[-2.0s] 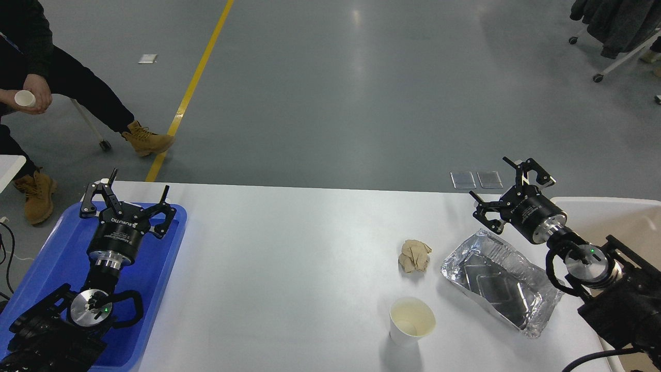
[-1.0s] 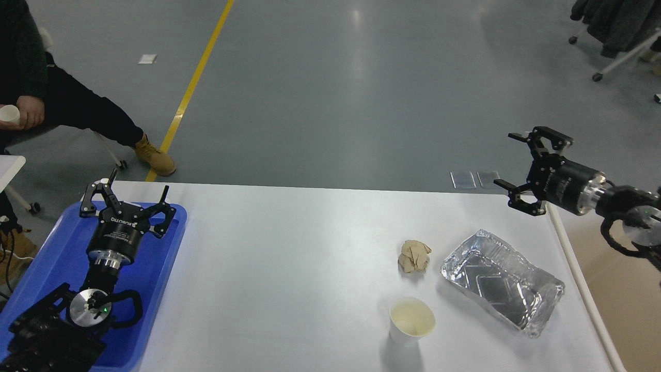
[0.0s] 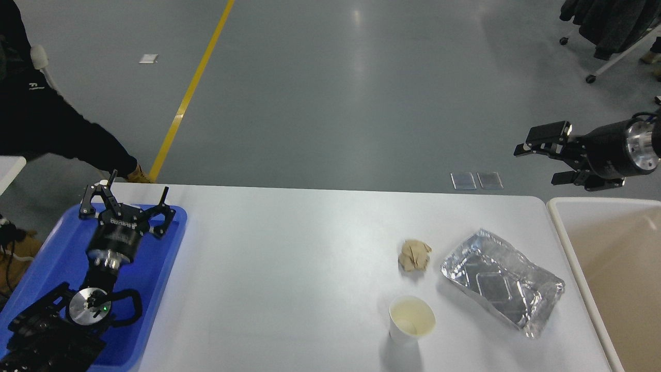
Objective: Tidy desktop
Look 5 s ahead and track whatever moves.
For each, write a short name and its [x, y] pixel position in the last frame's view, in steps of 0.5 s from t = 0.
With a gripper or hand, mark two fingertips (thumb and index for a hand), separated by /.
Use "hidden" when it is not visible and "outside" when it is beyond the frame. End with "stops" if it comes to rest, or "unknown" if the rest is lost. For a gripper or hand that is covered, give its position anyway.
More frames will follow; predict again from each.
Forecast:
white paper cup: [411, 321] [411, 321] [411, 321] [411, 321] [411, 321] [411, 321] [411, 321] [411, 321] [413, 317] [424, 301] [465, 262]
robot's right gripper: [505, 150]/[542, 171] [484, 199]/[532, 200] [460, 223]/[510, 218] [419, 234]/[467, 238] [399, 269]/[444, 271] [404, 290]/[446, 292] [405, 302]/[446, 305] [411, 309]/[435, 310] [422, 312]/[422, 312] [433, 296]/[433, 296] [463, 262]/[463, 262]

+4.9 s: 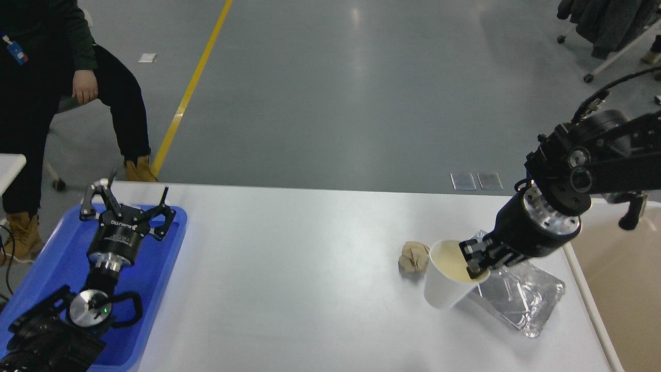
white paper cup: [453, 274] [505, 221] [638, 106] hidden hidden hidden hidden hidden hidden hidden hidden
seated person's hand: [73, 97]/[81, 104] [2, 66]/[4, 80] [2, 75]/[7, 85] outside outside [1, 55]/[0, 69] [1, 50]/[0, 64] [0, 44]/[0, 57] outside outside outside
robot's right gripper: [456, 270]/[456, 270] [512, 214]/[512, 214] outside outside outside outside outside outside/[655, 307] outside/[655, 229] [619, 92]/[622, 136] [551, 78]/[576, 115]

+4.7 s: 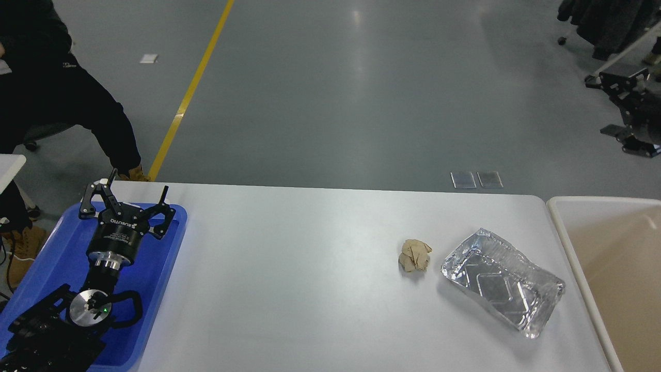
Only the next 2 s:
robot's right gripper: [597, 71]/[608, 115] [510, 95]/[544, 124] [426, 153]/[473, 162] [393, 231]/[442, 225] [412, 262]/[462, 259]

